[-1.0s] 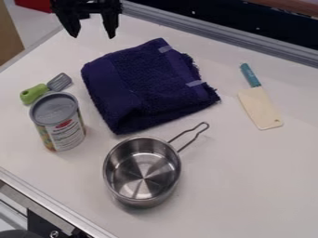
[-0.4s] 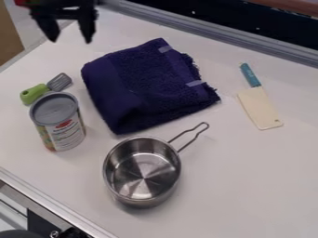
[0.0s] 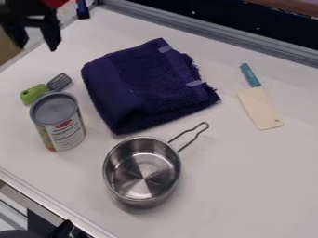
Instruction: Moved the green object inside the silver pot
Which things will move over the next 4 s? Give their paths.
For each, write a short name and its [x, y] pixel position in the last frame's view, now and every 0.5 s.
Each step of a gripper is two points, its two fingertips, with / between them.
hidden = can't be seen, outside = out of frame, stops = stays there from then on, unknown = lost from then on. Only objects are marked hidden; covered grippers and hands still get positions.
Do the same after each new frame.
toy spatula with green handle: [46, 88] [46, 88] [46, 88] [43, 83] [50, 66] [75, 49] [109, 101] [136, 146] [145, 165]
black robot gripper: [21, 48]/[53, 50] [13, 74]/[42, 80] [17, 93]/[43, 98] [21, 89]/[40, 95] [33, 73]/[48, 78] [58, 59]/[75, 62] [89, 111]/[108, 116] [113, 151]/[135, 157] [109, 157]/[143, 167]

